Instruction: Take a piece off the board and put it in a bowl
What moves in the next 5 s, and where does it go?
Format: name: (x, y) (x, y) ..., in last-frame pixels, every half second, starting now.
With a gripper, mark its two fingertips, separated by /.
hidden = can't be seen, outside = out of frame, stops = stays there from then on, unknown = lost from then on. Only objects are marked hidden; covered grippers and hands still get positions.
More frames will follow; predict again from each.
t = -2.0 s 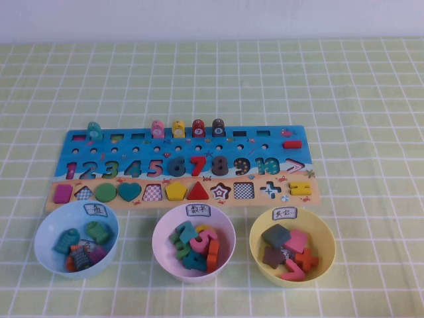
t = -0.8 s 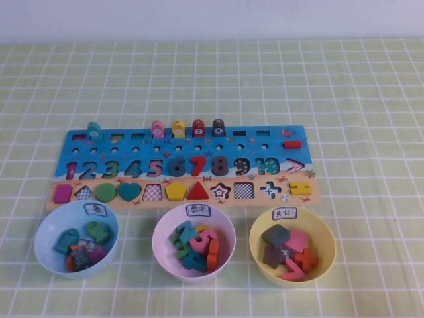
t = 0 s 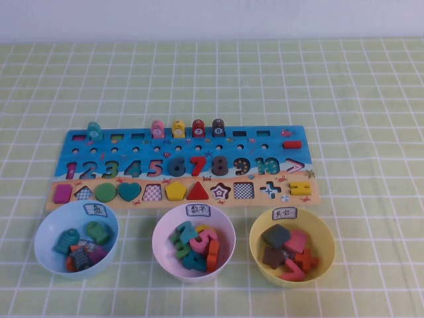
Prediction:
brown number 8 piece: (220, 166) (220, 166) (220, 166) (220, 166) (220, 166) (220, 166) (220, 166) (220, 166) (221, 165) (223, 158) (228, 140)
robot's right gripper: outside outside (386, 151)/(386, 151) (323, 156)/(323, 156) (292, 159)/(307, 151) (236, 162)/(250, 151) (211, 171)/(223, 160) (211, 168)/(225, 156) (213, 168)/(231, 153) (219, 166)/(232, 156) (214, 133)/(227, 123)

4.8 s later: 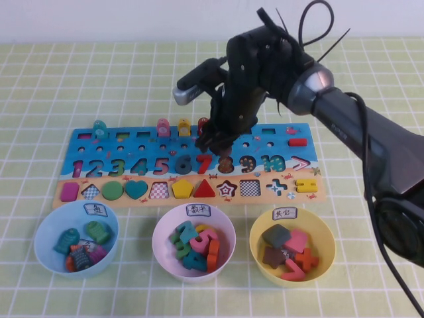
brown number 8 piece: (223, 148) (234, 129) (215, 181) (196, 232) (183, 264) (181, 263) (178, 263) stops
robot's right gripper: (216, 150)/(228, 139) (224, 128)/(239, 117) (188, 241)/(199, 222) (181, 248)/(190, 229) (186, 234)/(189, 229) (238, 194)/(238, 193) (354, 242)/(354, 242) (369, 278)/(369, 278) outside outside outside

